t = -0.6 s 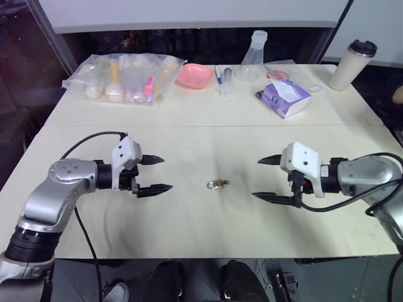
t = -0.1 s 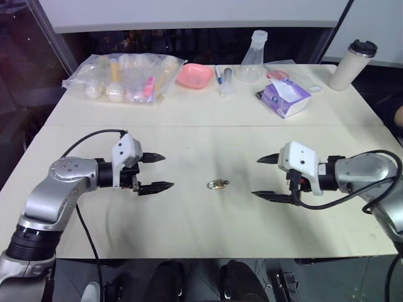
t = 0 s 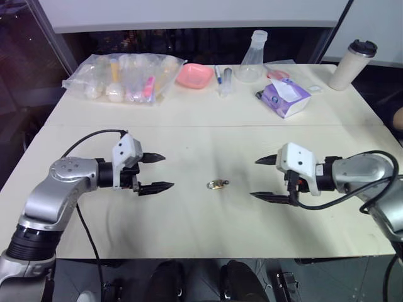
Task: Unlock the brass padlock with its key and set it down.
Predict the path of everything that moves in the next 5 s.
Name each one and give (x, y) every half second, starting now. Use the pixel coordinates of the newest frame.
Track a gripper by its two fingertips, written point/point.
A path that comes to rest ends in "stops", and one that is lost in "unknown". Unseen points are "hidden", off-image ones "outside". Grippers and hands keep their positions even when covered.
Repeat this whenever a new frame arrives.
brass padlock: (215, 184) (216, 184) (216, 184) (218, 185) (219, 186) (217, 183) (206, 167) (194, 152) (193, 148) stops
small metal key: (225, 182) (226, 182) (226, 182) (228, 183) (229, 184) (228, 182) (217, 167) (206, 153) (205, 150) stops
left gripper: (166, 158)/(174, 184) (181, 162)/(188, 188) (196, 165)/(202, 192) (211, 168)/(215, 190) (221, 177)/(223, 190) (224, 178)/(226, 187) (213, 164)/(214, 173) (202, 149)/(203, 159) (201, 146)/(201, 155) (202, 144)/(202, 153) (201, 142)/(201, 151)
right gripper: (254, 162)/(249, 193) (252, 163)/(245, 194) (249, 164)/(241, 195) (251, 166)/(241, 198) (256, 167)/(244, 199) (255, 165)/(243, 196) (231, 151)/(225, 177) (208, 137)/(208, 159) (204, 142)/(206, 151) (205, 145)/(207, 149) (202, 145)/(203, 148)

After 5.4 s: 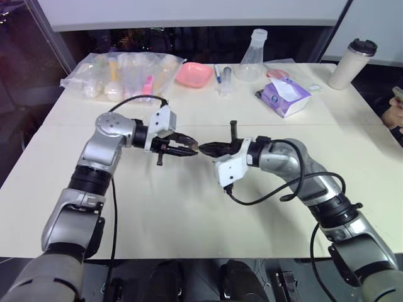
brass padlock: (190, 147) (193, 153) (193, 149) (194, 149) (194, 148) (195, 149) (196, 149) (197, 149) (196, 148) (203, 153) (211, 159)
small metal key: (201, 148) (205, 154) (205, 150) (205, 150) (205, 150) (206, 149) (208, 149) (208, 149) (205, 150) (212, 155) (219, 160)
left gripper: (198, 143)/(198, 153) (203, 149)/(202, 159) (201, 145)/(201, 155) (201, 144)/(201, 155) (201, 144)/(201, 155) (196, 143)/(196, 150) (192, 142)/(191, 146) (191, 147)/(190, 149) (192, 148)/(191, 150) (180, 154)/(179, 156) (179, 154)/(178, 155)
right gripper: (198, 147)/(200, 150) (203, 154)/(203, 155) (201, 148)/(202, 151) (199, 147)/(201, 151) (197, 145)/(200, 150) (199, 145)/(201, 150) (200, 144)/(203, 150) (200, 144)/(203, 150) (198, 145)/(201, 151) (205, 150)/(208, 156) (212, 155)/(214, 162)

